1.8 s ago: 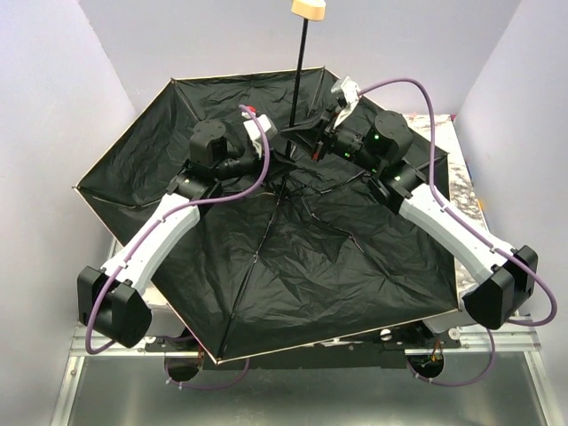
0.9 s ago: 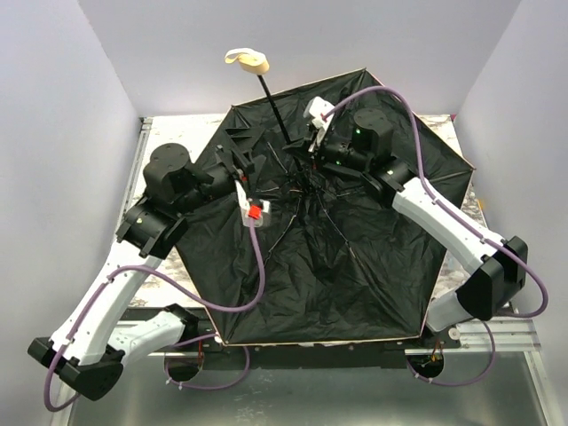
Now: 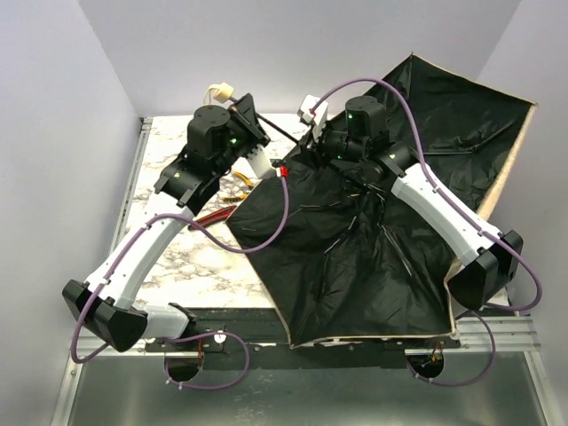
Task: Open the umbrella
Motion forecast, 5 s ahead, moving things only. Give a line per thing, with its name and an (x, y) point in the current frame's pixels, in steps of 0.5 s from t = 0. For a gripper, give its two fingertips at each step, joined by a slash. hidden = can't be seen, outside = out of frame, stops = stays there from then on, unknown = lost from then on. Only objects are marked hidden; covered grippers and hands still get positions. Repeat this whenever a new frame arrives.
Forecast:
beige umbrella with black lining: (380, 202) (392, 174) (410, 129) (417, 111) (479, 93) (457, 89) (430, 95) (421, 108) (418, 110) (415, 106) (410, 98)
robot's left gripper: (249, 97)/(248, 98) (254, 72)/(253, 73) (235, 41)/(234, 43) (237, 59)/(237, 61) (260, 88)/(261, 90) (269, 124)/(271, 126) (270, 161)/(272, 163) (274, 179)/(275, 180) (271, 184)/(272, 186) (272, 185)/(274, 187) (273, 182)/(281, 194)
robot's right gripper: (289, 157)/(296, 144) (279, 111)/(294, 81) (293, 130)/(306, 108) (326, 152)/(343, 131) (337, 128)/(352, 113) (362, 114)/(375, 101) (356, 113)/(366, 100) (344, 147)/(349, 131) (344, 133)/(346, 125) (360, 121)/(360, 120) (353, 106)/(353, 105)

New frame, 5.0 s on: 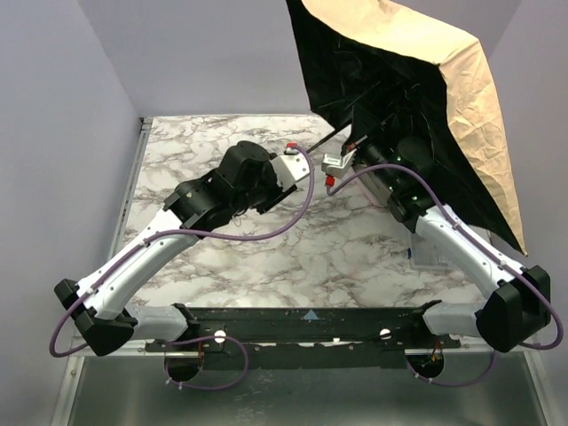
beige umbrella with black lining: (410, 98) (401, 90) (396, 83) (388, 79) (379, 76) (375, 76) (374, 77) (405, 90) (424, 106) (422, 93) (421, 86)
robot's left gripper: (273, 182)/(281, 194) (273, 191)/(274, 193) (273, 191)/(274, 193) (271, 192)/(272, 194) (272, 193)/(274, 194) (275, 191)/(277, 192) (275, 191)/(277, 193) (297, 184)/(298, 186) (306, 191)/(308, 192) (316, 183)/(317, 185) (317, 174)/(318, 175)
robot's right gripper: (353, 106)/(353, 105) (350, 105)/(350, 104) (343, 98)/(343, 97) (346, 91)/(347, 88) (353, 78)/(353, 76) (355, 70)/(356, 68) (352, 68)/(353, 66) (383, 80)/(389, 69) (393, 98)/(402, 79) (384, 134)/(391, 113) (378, 168)/(402, 137)

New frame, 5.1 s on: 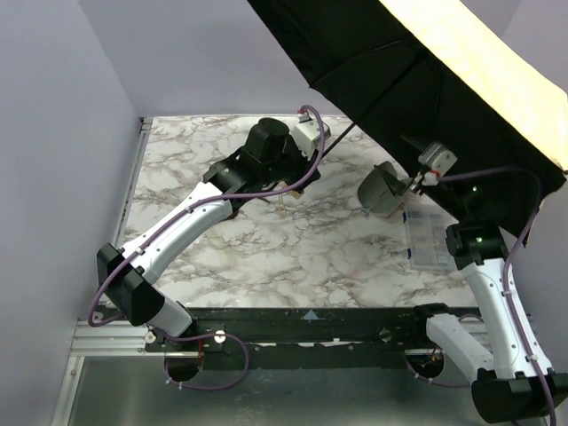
beige umbrella with black lining: (421, 85) (424, 85) (426, 86) (425, 95) (426, 122) (408, 143) (394, 163) (400, 172) (408, 178) (407, 172) (403, 154)
robot's left gripper: (319, 174)/(321, 175) (328, 178)/(329, 179) (332, 178)/(333, 179) (321, 165)/(340, 188) (262, 158)/(287, 177) (232, 173)/(259, 187) (222, 179)/(249, 191) (217, 192)/(245, 203) (213, 199)/(241, 211) stops
robot's right gripper: (376, 163)/(401, 135) (365, 135)/(381, 127) (358, 121)/(363, 119) (364, 111)/(365, 111) (379, 136)/(379, 137) (378, 149)/(383, 151) (366, 172)/(382, 175) (361, 211)/(382, 203) (368, 253)/(385, 229) (364, 200)/(387, 196) (351, 174)/(351, 174)

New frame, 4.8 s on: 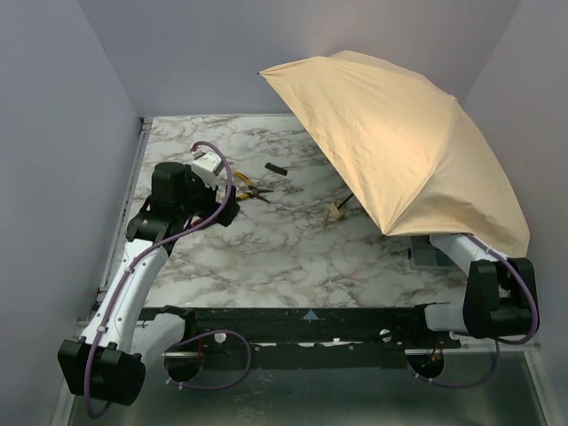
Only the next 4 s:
beige umbrella with black lining: (403, 154) (404, 154) (405, 157) (397, 155) (383, 158) (379, 158) (387, 159) (398, 167) (405, 172)
robot's left gripper: (211, 193)/(239, 207) (208, 213)/(234, 232) (208, 213)/(235, 230) (209, 205)/(236, 222) (209, 204)/(236, 221) (209, 205)/(235, 223) (204, 237)/(222, 264) stops
robot's right gripper: (370, 180)/(370, 180) (333, 168)/(335, 167) (360, 176)/(381, 181) (365, 162)/(381, 168) (361, 164)/(362, 164) (355, 169)/(356, 169) (338, 201)/(359, 194) (348, 220)/(371, 204) (356, 237)/(376, 212)

